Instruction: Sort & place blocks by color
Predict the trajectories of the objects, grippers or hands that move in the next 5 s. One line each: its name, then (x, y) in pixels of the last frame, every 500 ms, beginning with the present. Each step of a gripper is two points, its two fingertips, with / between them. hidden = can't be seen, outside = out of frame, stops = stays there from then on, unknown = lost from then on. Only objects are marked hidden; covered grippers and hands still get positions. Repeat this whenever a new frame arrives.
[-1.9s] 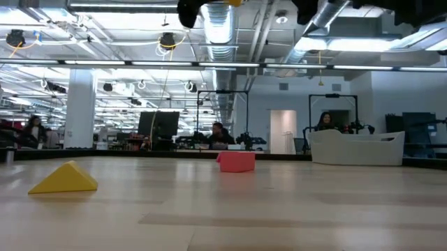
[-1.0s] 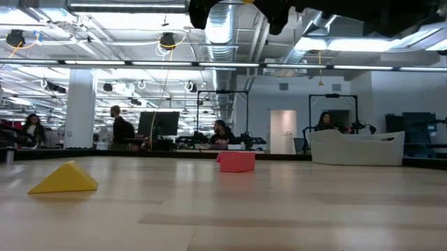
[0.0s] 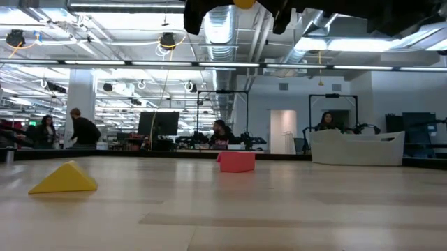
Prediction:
yellow cylinder block: (244, 1) (243, 1) (263, 32) (282, 63) (307, 91) (339, 117) (365, 138) hidden hidden hidden hidden
robot's left gripper: outside outside (245, 24)/outside (219, 56)/(233, 42) (211, 72)/(225, 67) (208, 68)/(218, 54) (202, 61)/(210, 46) (201, 64)/(210, 49) (200, 72)/(209, 57) (197, 83)/(206, 66) (218, 107)/(232, 96)
robot's right gripper: outside outside outside (256, 41)/(261, 43) (290, 90)/(296, 90) (321, 118)/(327, 117) (351, 144)/(358, 142) (351, 159)/(361, 155) (335, 127)/(346, 125) (323, 73)/(328, 77) (337, 37)/(337, 45)

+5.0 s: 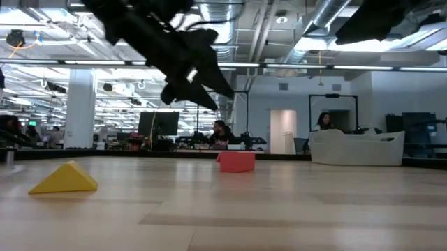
red rectangular block: (237, 162) (237, 162) (237, 162) (238, 162) (232, 142) (165, 33) hidden hidden hidden hidden hidden
robot's left gripper: (218, 107)/(232, 96) (221, 144)/(243, 140) (223, 136)/(248, 129) (231, 166)/(258, 165) (228, 156)/(234, 158) (167, 37)/(170, 34) outside outside outside outside outside
robot's right gripper: (337, 37)/(337, 45) (352, 39)/(352, 45) (357, 39)/(357, 44) (354, 35)/(355, 41) (354, 34)/(355, 40) (359, 27)/(358, 36) outside/(360, 13) outside/(359, 10) outside/(358, 9) outside/(358, 10) (339, 22)/(342, 29)

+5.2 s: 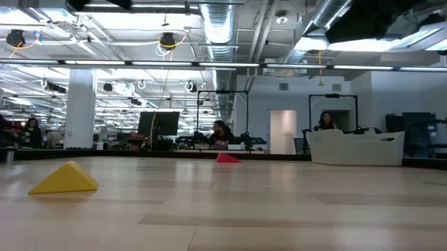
robot's left gripper: (131, 6)/outside (172, 43)/(172, 30) (192, 11)/outside (186, 31)/(190, 20) (174, 60)/(178, 50) (174, 61)/(177, 52) (173, 63)/(176, 54) (173, 63)/(176, 54) (175, 65)/(179, 57) (177, 67)/(180, 58) (173, 75)/(178, 66)
robot's right gripper: (327, 35)/(331, 41) (293, 57)/(296, 64) (257, 88)/(263, 95) (239, 127)/(246, 130) (230, 146)/(236, 146) (227, 153)/(228, 151) (233, 154)/(232, 153) (223, 136)/(223, 138) (225, 135)/(227, 140) (221, 124)/(223, 133) (247, 135)/(246, 144)

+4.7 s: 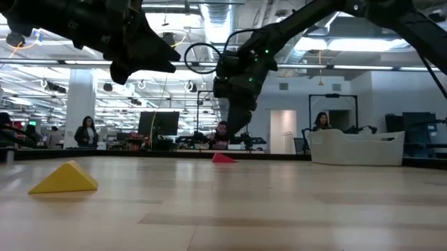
red triangular block: (223, 159) (223, 159) (223, 159) (223, 159) (223, 159) (223, 159) (223, 159) (221, 159) (219, 158) (227, 130) (251, 85)
robot's left gripper: (176, 68)/(180, 59) (175, 78)/(179, 69) (198, 88)/(211, 80) (222, 130)/(235, 127) (215, 139)/(228, 141) (210, 145)/(219, 145) (216, 156)/(223, 160) (214, 160)/(217, 161) (210, 159)/(213, 161) (222, 131)/(224, 132) (247, 87)/(249, 86)
robot's right gripper: (227, 125)/(228, 135) (256, 132)/(256, 138) (303, 98)/(302, 104) (328, 63)/(325, 74) (331, 62)/(326, 74) (329, 61)/(325, 72) (323, 59)/(320, 70) (327, 64)/(323, 74) (327, 64)/(323, 74) (327, 66)/(324, 76) (328, 60)/(324, 72)

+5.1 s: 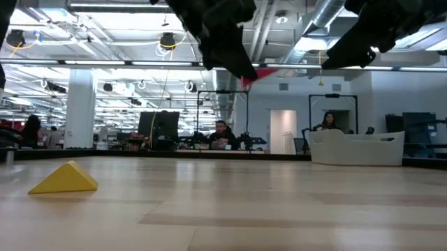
red triangular block: (256, 75) (254, 66) (251, 56) (246, 56) (236, 64) (234, 68) (232, 73) (230, 81) (235, 81) (242, 80) hidden
robot's left gripper: (250, 81)/(253, 79) (256, 65)/(259, 58) (249, 63)/(253, 56) (240, 62)/(245, 59) (229, 70)/(234, 69) (230, 70)/(235, 69) (225, 75)/(230, 74) (221, 78)/(230, 77) (196, 83)/(205, 85) (183, 36)/(192, 30) outside
robot's right gripper: (328, 55)/(324, 68) (323, 52)/(318, 66) (311, 58)/(308, 72) (295, 37)/(293, 62) (264, 41)/(262, 70) (240, 57)/(241, 85) (230, 66)/(231, 72) (232, 70)/(232, 75) (234, 72)/(234, 76) (258, 73)/(257, 77) (440, 71)/(432, 76)

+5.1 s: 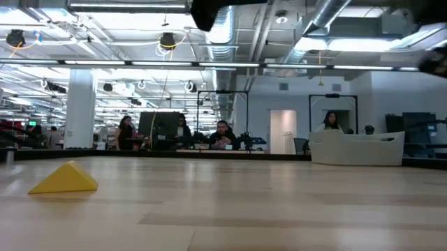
yellow triangular block: (66, 179) (66, 179) (66, 179) (66, 179) (66, 179) (66, 179) (66, 179) (66, 179) (112, 141) (159, 103) (206, 65)
robot's left gripper: outside (227, 33)/(224, 12) (220, 43)/(216, 19) (193, 96)/(195, 82) (168, 56)/(166, 30) (148, 56)/(143, 20) (119, 99)/(117, 69) (96, 153)/(81, 143) (76, 185)/(52, 196) (68, 184)/(59, 188) (202, 72)/(204, 69)
robot's right gripper: outside outside outside outside outside/(415, 4) outside outside/(365, 6) outside/(364, 6) outside/(364, 7) outside/(364, 7) outside

